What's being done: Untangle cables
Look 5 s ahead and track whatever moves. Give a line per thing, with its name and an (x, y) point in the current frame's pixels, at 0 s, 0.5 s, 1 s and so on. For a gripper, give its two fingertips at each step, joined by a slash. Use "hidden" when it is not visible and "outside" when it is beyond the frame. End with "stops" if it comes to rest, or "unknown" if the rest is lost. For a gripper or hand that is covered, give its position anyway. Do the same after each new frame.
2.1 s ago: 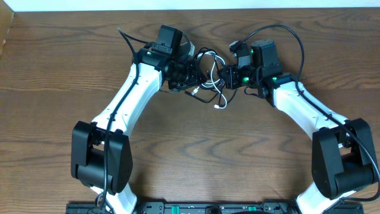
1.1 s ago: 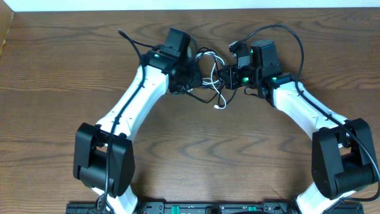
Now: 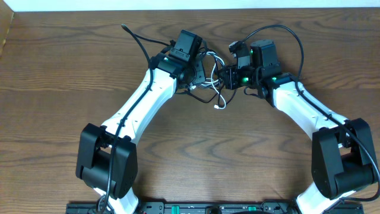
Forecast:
robot's left gripper: (192, 77)/(199, 76) (202, 75)/(203, 75) (208, 61)/(209, 61) (198, 56)/(199, 55) (187, 60)/(190, 58) (183, 78)/(198, 73) (192, 85)/(206, 81) (192, 82)/(200, 80) (193, 82)/(199, 80) (193, 84)/(200, 82) (196, 83)/(201, 82)
robot's right gripper: (218, 73)/(218, 73) (219, 74)/(219, 74) (219, 73)/(219, 73) (223, 74)/(223, 74) (233, 74)/(233, 74) (221, 76)/(221, 76) stops

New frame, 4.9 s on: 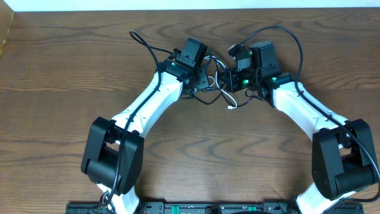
white cable: (214, 80) (213, 80) (211, 78) (213, 80) (215, 84) (227, 91) (224, 86) (217, 84) (236, 83) (262, 72) (244, 74)
black cable: (218, 82) (218, 82) (218, 82) (218, 82) (220, 85) (224, 89) (224, 87) (221, 85) (239, 81) (266, 74) (247, 79)
robot's left gripper: (195, 84)/(202, 82) (198, 82)/(198, 82) (199, 74)/(199, 74) (205, 67)/(206, 66) (206, 61)/(207, 60) (207, 62)/(207, 61) (206, 74)/(206, 73) (220, 64)/(221, 64) (224, 64)/(224, 63) (220, 64)/(220, 63) (199, 94)/(214, 82)
robot's right gripper: (220, 76)/(220, 76) (220, 76)/(220, 76) (220, 76)/(220, 76) (220, 77)/(220, 77) (224, 80)/(224, 80) (238, 86)/(238, 86) (231, 78)/(231, 78) (227, 77)/(227, 77) (254, 71)/(254, 71) (300, 70)/(300, 70) (259, 75)/(259, 75)

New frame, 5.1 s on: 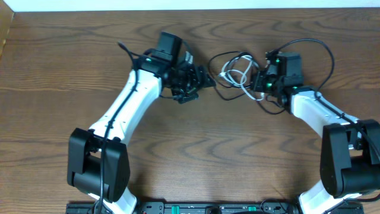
white cable: (240, 74) (229, 79) (229, 79) (230, 80) (227, 81) (218, 85) (221, 84) (233, 84) (229, 84) (235, 87) (243, 85)
black cable: (243, 80) (236, 87) (236, 87) (235, 87) (233, 90) (226, 89) (232, 92) (238, 92) (232, 92) (238, 92) (245, 89)
robot's left gripper: (200, 94)/(216, 84) (198, 95)/(217, 89) (202, 87)/(214, 82) (212, 84)/(213, 84) (222, 66)/(223, 65) (200, 55)/(201, 54) (214, 76)/(214, 75) (212, 74)/(213, 74) (192, 97)/(193, 97) (227, 75)/(227, 74) (228, 73)/(228, 72)
robot's right gripper: (251, 77)/(251, 77) (235, 81)/(235, 81) (235, 81)/(235, 81) (235, 81)/(235, 81) (235, 81)/(235, 81) (228, 84)/(228, 84) (236, 81)/(236, 81) (247, 78)/(247, 78) (241, 80)/(241, 80) (234, 79)/(234, 79) (262, 74)/(262, 74)

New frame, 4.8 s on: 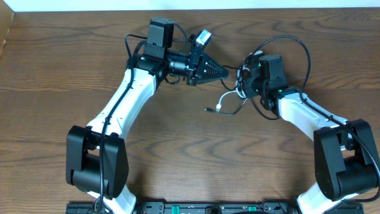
white cable: (238, 89) (251, 81) (232, 79) (220, 80) (210, 88) (208, 92) (211, 91) (212, 88) (207, 88) (202, 90) (207, 89)
black cable: (242, 92) (249, 86) (233, 88) (222, 89) (213, 99) (215, 102) (218, 100) (217, 97) (213, 98) (211, 100) (215, 99)
robot's left gripper: (228, 73)/(228, 73) (227, 74)/(227, 73) (181, 98)/(182, 97) (164, 101)/(180, 96) (183, 78)/(202, 81) (196, 78)/(204, 81) (204, 83)/(205, 84) (208, 74)/(209, 74) (205, 76)/(207, 76) (198, 79)/(199, 79) (209, 78)/(210, 78)
robot's right gripper: (249, 78)/(249, 78) (263, 74)/(263, 74) (248, 78)/(248, 78) (234, 78)/(234, 78) (219, 83)/(219, 83) (217, 85)/(217, 85) (221, 72)/(225, 68) (219, 84)/(224, 88) (216, 87)/(222, 95) (221, 87)/(224, 93) (208, 95)/(212, 101)

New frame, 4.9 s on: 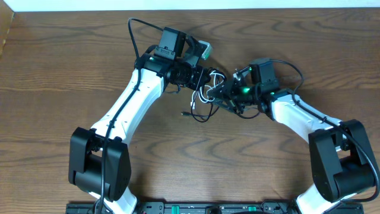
white cable: (207, 89) (208, 91) (208, 93) (208, 93) (207, 92) (201, 86) (198, 79) (198, 73) (200, 74) (204, 78) (209, 81)
black cable: (215, 99) (217, 100) (218, 102) (218, 102) (215, 102) (209, 99) (203, 91) (205, 85) (207, 84) (208, 87) (213, 89)
robot's left gripper: (209, 78)/(210, 78) (210, 81)/(210, 81) (215, 84)/(216, 85) (215, 84)/(216, 85) (214, 84)/(215, 85) (198, 76)/(199, 76) (185, 69)/(186, 69) (191, 62)/(192, 61) (192, 62)/(193, 62) (199, 69)/(199, 69) (206, 72)/(207, 73)
robot's right gripper: (208, 94)/(213, 101) (209, 94)/(212, 100) (210, 95)/(212, 99) (208, 99)/(211, 103) (208, 93)/(208, 93) (199, 85)/(199, 85) (198, 88)/(198, 88) (207, 95)/(207, 95) (212, 104)/(215, 105) (211, 90)/(214, 91) (211, 88)/(214, 90)

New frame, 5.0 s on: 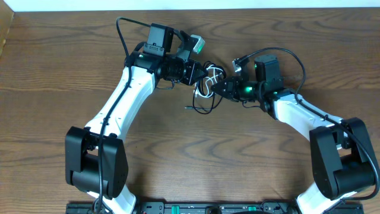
white cable: (209, 81) (209, 83) (210, 84) (210, 85) (208, 85) (201, 80) (205, 80) (208, 79) (211, 78) (214, 77) (217, 76)
black cable: (213, 89) (214, 90) (215, 91) (215, 92) (211, 94) (204, 93) (207, 89) (211, 85) (214, 81) (216, 78) (219, 74)
robot's left gripper: (206, 72)/(207, 73) (206, 73)/(207, 74) (206, 74)/(207, 74) (216, 79)/(217, 79) (205, 77)/(206, 77) (192, 71)/(193, 71) (181, 65)/(182, 65) (196, 59)/(197, 59) (204, 67)/(205, 67) (212, 62)/(213, 62) (217, 54)/(218, 55)
robot's right gripper: (211, 88)/(214, 90) (209, 89)/(213, 90) (208, 89)/(211, 90) (209, 89)/(212, 91) (213, 85)/(213, 85) (205, 79)/(205, 79) (208, 77)/(208, 77) (203, 94)/(210, 96) (228, 82)/(230, 83) (229, 84)/(229, 84) (214, 92)/(214, 92)

